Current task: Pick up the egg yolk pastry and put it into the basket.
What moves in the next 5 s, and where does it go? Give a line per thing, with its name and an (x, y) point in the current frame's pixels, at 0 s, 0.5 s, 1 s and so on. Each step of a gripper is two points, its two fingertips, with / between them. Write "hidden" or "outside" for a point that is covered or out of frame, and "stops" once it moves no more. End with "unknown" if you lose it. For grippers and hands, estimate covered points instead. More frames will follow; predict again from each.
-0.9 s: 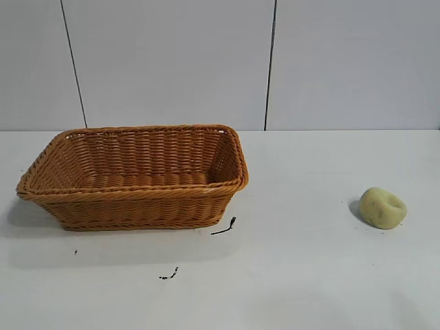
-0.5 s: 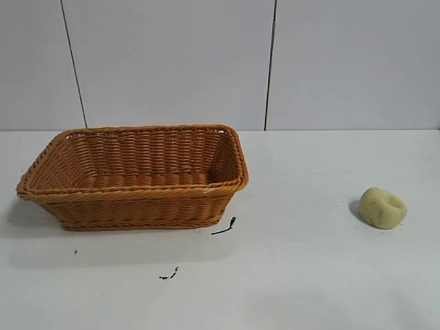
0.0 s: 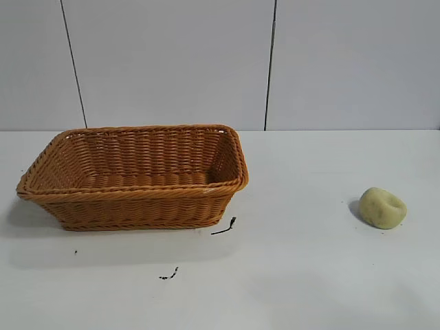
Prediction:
pale yellow egg yolk pastry: (382, 208) (382, 208) (382, 208) (382, 208) (382, 208) (382, 208) (383, 207) (383, 206) (389, 187) (401, 107) (362, 52)
robot's right gripper: outside outside outside (411, 146)/outside (381, 164)/(423, 162) (360, 195)/(399, 195) (361, 206)/(397, 205) (374, 207)/(384, 207) (378, 197)/(388, 196) (393, 103)/(403, 103) (356, 49)/(366, 50)

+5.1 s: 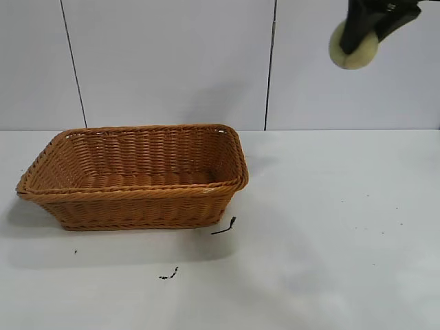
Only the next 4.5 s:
pale yellow egg yolk pastry: (353, 45) (221, 77) (166, 142) (160, 173) (160, 184) stops
robot's right gripper: (338, 45)/(348, 46) (200, 71)/(209, 71) (152, 155)/(161, 153) (143, 170)/(166, 164) (136, 106)/(171, 101) (267, 87)/(297, 85) (344, 84)/(376, 84) (407, 95)/outside outside outside

